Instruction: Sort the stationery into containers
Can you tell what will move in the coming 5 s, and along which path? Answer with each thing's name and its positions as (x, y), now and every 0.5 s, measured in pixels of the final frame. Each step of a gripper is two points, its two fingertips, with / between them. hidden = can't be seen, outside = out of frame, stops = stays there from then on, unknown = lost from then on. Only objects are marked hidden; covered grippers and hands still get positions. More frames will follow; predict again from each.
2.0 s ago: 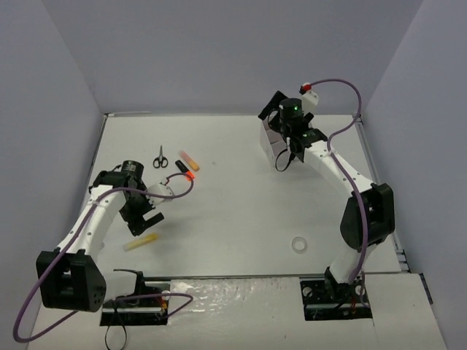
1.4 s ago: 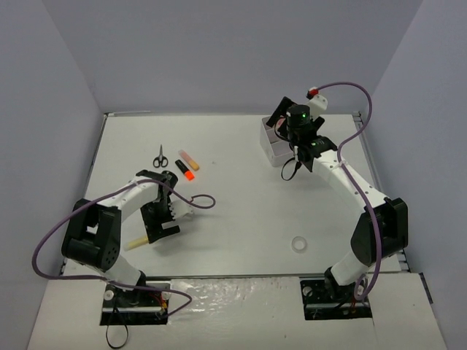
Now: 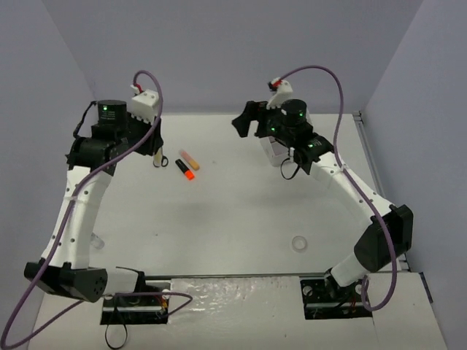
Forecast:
yellow highlighter: (158, 148) (160, 148) (168, 144) (200, 131) (250, 119) (296, 107) (299, 103) hidden hidden hidden hidden
robot's left gripper: (156, 141)/(162, 143) (153, 135)/(160, 135) (157, 138)/(163, 138) (147, 142)/(175, 143) (144, 164)/(172, 167) (139, 164)/(167, 168) (139, 165)/(167, 168) (139, 165)/(166, 168) (138, 167)/(166, 169) (148, 166)/(171, 171) (164, 157)/(186, 164)
robot's right gripper: (232, 123)/(257, 119) (157, 150)/(170, 135) (154, 151)/(157, 148) (204, 129)/(209, 127) (300, 100)/(304, 101) (293, 110)/(296, 111) (295, 104)/(299, 105) (290, 107)/(302, 110) (293, 100)/(309, 104) (273, 92)/(290, 93) (254, 119)/(271, 117)

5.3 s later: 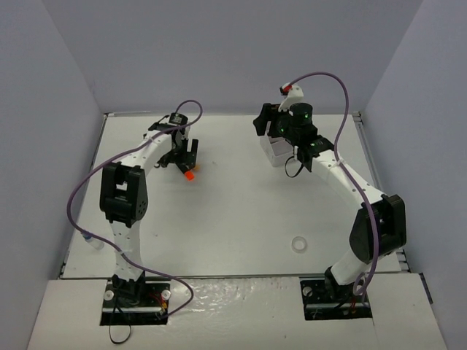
black highlighter with orange cap: (185, 170) (179, 171) (182, 173) (181, 161) (185, 159) (186, 158) (183, 157) (229, 131) (319, 92) (306, 108) hidden
robot's left gripper: (167, 166)/(189, 168) (171, 171)/(192, 172) (180, 174)/(185, 173) (178, 164)/(184, 165) (185, 157)/(190, 159) (185, 155)/(191, 157) (182, 154)/(187, 156) (169, 149)/(194, 158) (160, 154)/(186, 162) (156, 161)/(182, 167) (164, 167)/(189, 168)
robot's right gripper: (255, 122)/(272, 120) (258, 121)/(276, 119) (261, 120)/(280, 117) (250, 121)/(268, 118) (196, 134)/(206, 131) (189, 144)/(199, 144) (182, 149)/(185, 149) (235, 121)/(238, 122) (323, 85)/(326, 87) (309, 100)/(312, 102) (290, 109)/(302, 115)

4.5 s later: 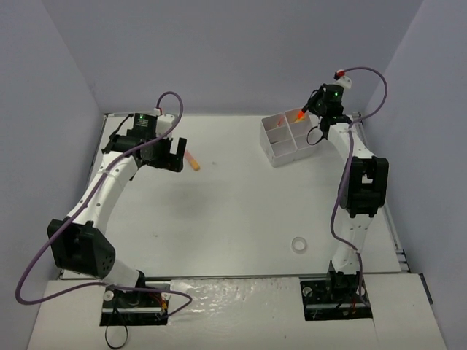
black highlighter with orange cap: (306, 108) hidden (296, 118) (296, 118) (296, 118) (296, 118) (296, 118) (296, 118) (296, 118) (296, 118) hidden
pastel orange and pink highlighter: (189, 160) (189, 160) (190, 157) (191, 157) (189, 157) (185, 152) (186, 162) (187, 161) (188, 158) (194, 153) (280, 118)
robot's left gripper: (156, 161)/(182, 167) (164, 167)/(189, 168) (177, 165)/(200, 166) (179, 162)/(196, 162) (186, 169)/(191, 169) (178, 161)/(183, 163) (184, 167)/(189, 169) (182, 165)/(187, 167) (182, 160)/(187, 163) (177, 160)/(189, 165) (158, 182)/(183, 193)
robot's right gripper: (309, 100)/(312, 102) (290, 109)/(302, 115) (294, 98)/(311, 102) (296, 98)/(313, 102) (284, 107)/(300, 109) (206, 129)/(220, 127) (187, 145)/(198, 144) (190, 148)/(204, 147) (189, 146)/(203, 147) (185, 146)/(188, 147) (290, 104)/(294, 106)

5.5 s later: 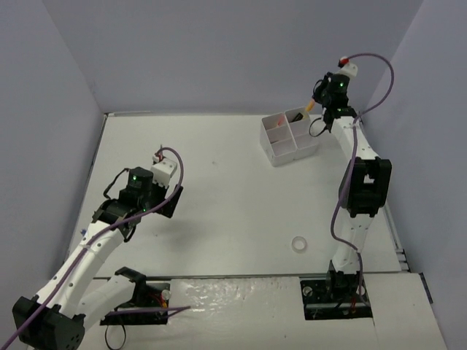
pastel orange and pink highlighter: (314, 100) (299, 109) (297, 115) stops
robot's left gripper: (146, 190)/(172, 202) (144, 190)/(170, 202) (143, 191)/(169, 203) (127, 182)/(153, 199) (118, 197)/(143, 215) (123, 197)/(149, 211) (116, 194)/(144, 205) (112, 196)/(141, 205) (109, 197)/(138, 205) stops
robot's right gripper: (318, 90)/(322, 91) (301, 98)/(305, 100) (290, 105)/(305, 111) (298, 97)/(325, 104) (290, 150)/(314, 159) (284, 192)/(310, 202) (285, 206)/(299, 211) (277, 234)/(291, 239) (287, 236)/(302, 240) (290, 245)/(302, 248) (287, 240)/(290, 241)

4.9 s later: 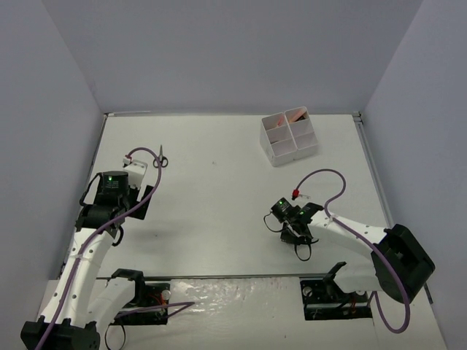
clear tape roll: hidden hidden hidden hidden (304, 132) (305, 133) (306, 132) (305, 122) (303, 126) (302, 129) (301, 131)
robot's left gripper: (107, 198)/(137, 206) (106, 198)/(136, 205) (105, 188)/(137, 196) (115, 190)/(145, 197) (113, 191)/(142, 195) (107, 194)/(137, 197) (107, 192)/(137, 196) stops
robot's right gripper: (288, 241)/(291, 242) (271, 209)/(274, 210) (310, 141)/(312, 143) (302, 127)/(304, 128) (301, 128)/(303, 129) (301, 128)/(303, 130) (304, 127)/(306, 128) (302, 118)/(304, 119) (289, 117)/(291, 119) (291, 118)/(292, 120) (298, 127)/(299, 128)

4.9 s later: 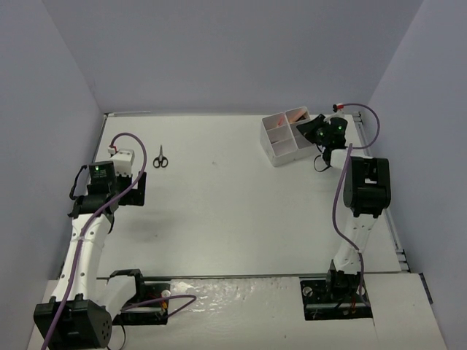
black-handled scissors: (161, 157) (161, 157) (161, 157) (161, 157) (160, 157) (158, 156) (160, 156) (167, 158) (167, 145) (172, 133) (181, 135)
robot's left gripper: (110, 191)/(139, 194) (112, 192)/(141, 195) (113, 182)/(141, 186) (147, 160)/(158, 164) (147, 160)/(154, 161) (148, 161)/(153, 161) (152, 162)/(153, 162) (162, 165)/(163, 165) (162, 156)/(163, 156) (166, 137)/(167, 138) (171, 141)/(172, 141)
robot's right gripper: (298, 127)/(299, 128) (295, 122)/(304, 128) (298, 119)/(309, 126) (282, 103)/(295, 107) (273, 114)/(286, 117) (275, 118)/(289, 121) (280, 117)/(294, 119) (265, 121)/(279, 122) (219, 140)/(232, 138) (187, 142)/(198, 141) (182, 140)/(191, 139)

